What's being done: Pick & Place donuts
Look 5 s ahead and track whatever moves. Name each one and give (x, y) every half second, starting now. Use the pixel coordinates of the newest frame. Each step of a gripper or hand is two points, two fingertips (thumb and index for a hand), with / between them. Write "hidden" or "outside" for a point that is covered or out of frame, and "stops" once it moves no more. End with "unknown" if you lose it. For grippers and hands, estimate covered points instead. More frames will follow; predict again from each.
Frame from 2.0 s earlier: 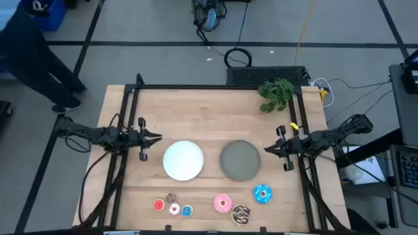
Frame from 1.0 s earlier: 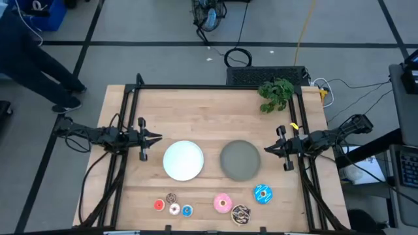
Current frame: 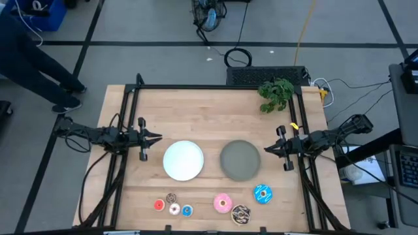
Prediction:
person's right hand: outside outside outside (36, 1)/(40, 3) (63, 8)/(66, 11) (152, 50)/(150, 61) (244, 29)/(246, 37) outside (353, 13)/(351, 23) outside outside
robot's left gripper: (163, 136)/(163, 138) (163, 136)/(163, 138) (163, 136)/(163, 138) (163, 136)/(163, 138) (163, 136)/(163, 138) (163, 136)/(163, 138) (163, 135)/(163, 138) (163, 136)/(163, 138) (162, 130)/(162, 132) (160, 127)/(161, 130) (160, 127)/(160, 129)
robot's right gripper: (264, 150)/(264, 150) (264, 150)/(264, 150) (264, 150)/(264, 150) (264, 150)/(264, 150) (264, 150)/(264, 150) (264, 150)/(264, 150) (264, 150)/(264, 150) (264, 150)/(264, 150) (266, 147)/(266, 147) (257, 151)/(257, 151) (259, 188)/(259, 188)

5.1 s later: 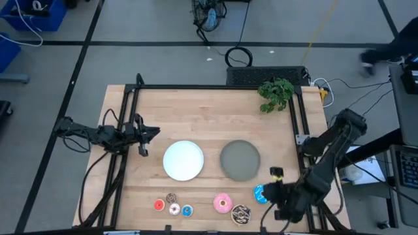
large blue donut: (263, 193) (263, 193) (263, 193) (263, 193) (263, 193) (263, 193) (263, 189) (258, 173) (243, 155) (242, 152) (239, 154)
robot's right gripper: (262, 194)/(262, 194) (265, 202)/(265, 198) (263, 205)/(263, 194) (263, 205)/(263, 195) (262, 205)/(262, 195) (262, 203)/(262, 197) (263, 198)/(263, 197) (258, 179)/(258, 178) (242, 159)/(242, 158) (241, 157)/(241, 157) (237, 159)/(237, 158)

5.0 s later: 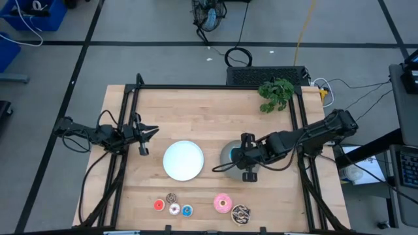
robot's right gripper: (237, 159)/(237, 158) (237, 154)/(237, 153) (242, 153)/(242, 152) (242, 157)/(242, 150) (243, 158)/(243, 147) (258, 160)/(258, 159) (245, 167)/(245, 167) (242, 166)/(242, 166) (240, 165)/(240, 165) stops

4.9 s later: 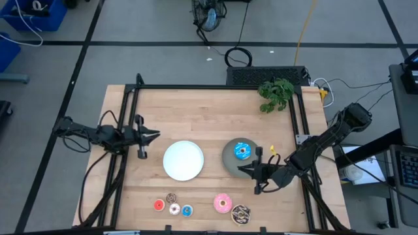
robot's right gripper: (237, 167)/(237, 167) (234, 174)/(234, 174) (223, 187)/(223, 187) (217, 201)/(217, 201) (221, 203)/(220, 197) (220, 204)/(217, 191) (220, 203)/(218, 191) (220, 203)/(218, 192) (219, 196)/(218, 196) (232, 191)/(232, 190) (238, 195)/(238, 194)

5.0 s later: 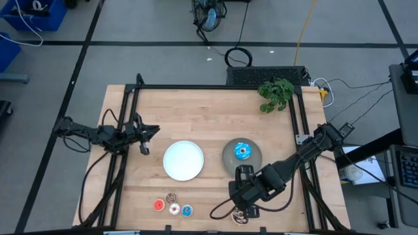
robot's right gripper: (238, 195)/(238, 194) (237, 193)/(237, 192) (227, 171)/(227, 170) (225, 157)/(225, 156) (229, 157)/(229, 157) (223, 158)/(223, 158) (222, 162)/(222, 162) (221, 162)/(221, 162) (223, 161)/(223, 161) (223, 160)/(223, 157) (224, 162)/(224, 154)

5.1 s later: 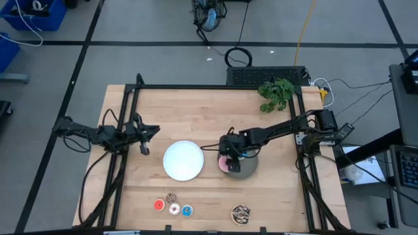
robot's right gripper: (224, 162)/(224, 153) (225, 161)/(226, 151) (233, 161)/(233, 157) (234, 175)/(234, 175) (239, 182)/(239, 182) (238, 181)/(238, 181) (239, 190)/(239, 190) (236, 191)/(236, 190) (241, 201)/(241, 200) (227, 192)/(227, 192) (234, 211)/(234, 211)

